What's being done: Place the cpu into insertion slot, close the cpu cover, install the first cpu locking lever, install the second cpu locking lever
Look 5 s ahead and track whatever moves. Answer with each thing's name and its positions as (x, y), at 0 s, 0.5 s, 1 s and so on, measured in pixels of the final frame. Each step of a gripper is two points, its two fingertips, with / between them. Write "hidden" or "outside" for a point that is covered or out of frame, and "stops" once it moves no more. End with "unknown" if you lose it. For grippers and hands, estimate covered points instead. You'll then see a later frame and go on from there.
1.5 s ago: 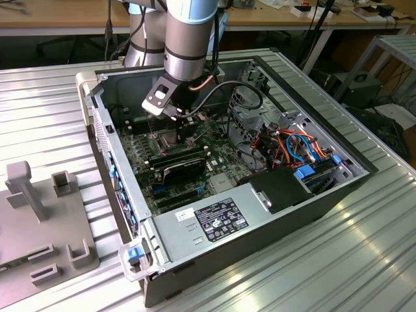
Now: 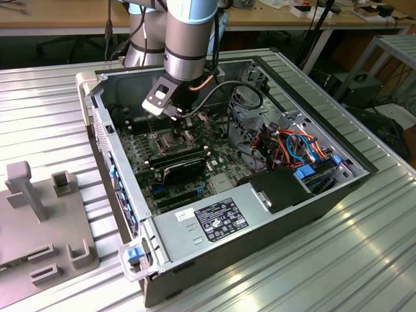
gripper: (177, 134)/(176, 134) (177, 134)/(176, 134) (177, 134)/(176, 134) (177, 131)/(177, 131) (179, 124)/(179, 123) (179, 124)/(179, 123) (182, 123)/(181, 123) (190, 121)/(190, 121) (192, 119)/(192, 119) (196, 117)/(195, 117) (201, 116)/(201, 115)

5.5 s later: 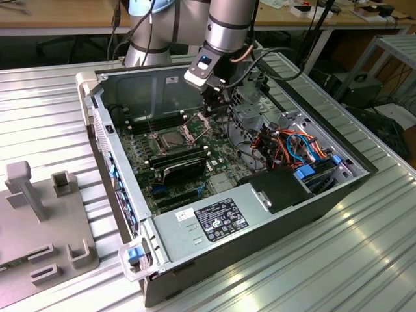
gripper: (208, 114)/(207, 114) (215, 112)/(215, 112) (215, 116)/(215, 115) (213, 118)/(213, 118) (211, 119)/(210, 119) (203, 121)/(203, 121) (202, 121)/(202, 121) stops

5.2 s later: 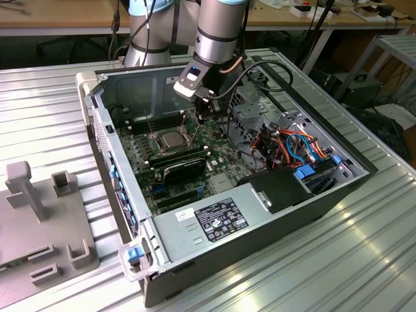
metal CPU socket cover: (190, 126) (188, 126) (187, 126) (183, 128) (176, 134) (171, 138) stops
gripper: (200, 121)/(199, 121) (198, 122)/(198, 121) (195, 122)/(195, 122) (193, 122)/(193, 122) (191, 123)/(191, 123) (190, 123)/(190, 123) (190, 123)/(190, 123) (189, 124)/(188, 124) (180, 127)/(179, 127) (168, 133)/(168, 133) (164, 137)/(164, 136)

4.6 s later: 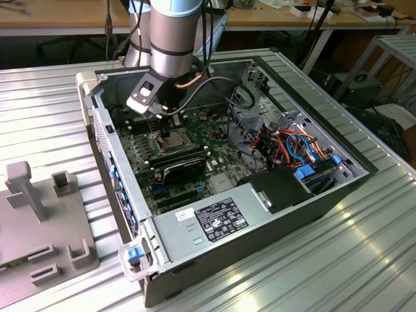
gripper: (167, 134)/(166, 133) (164, 137)/(164, 137) (164, 138)/(164, 137) (163, 138)/(163, 138) (164, 135)/(164, 135) (164, 133)/(164, 133) (164, 131)/(164, 131) (166, 131)/(166, 130) (174, 129)/(174, 129) stops

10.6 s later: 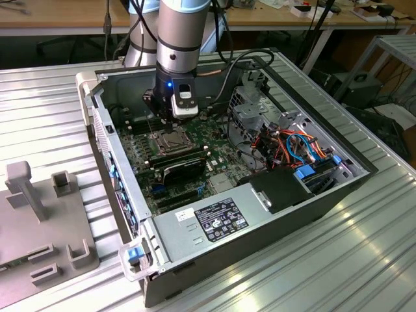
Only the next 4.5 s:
gripper: (171, 129)/(171, 129) (169, 129)/(169, 129) (169, 129)/(169, 129) (169, 126)/(169, 126) (170, 122)/(169, 122) (168, 122)/(168, 122) (155, 125)/(154, 125) (153, 126)/(152, 126) (150, 127)/(150, 127) (147, 127)/(147, 127)

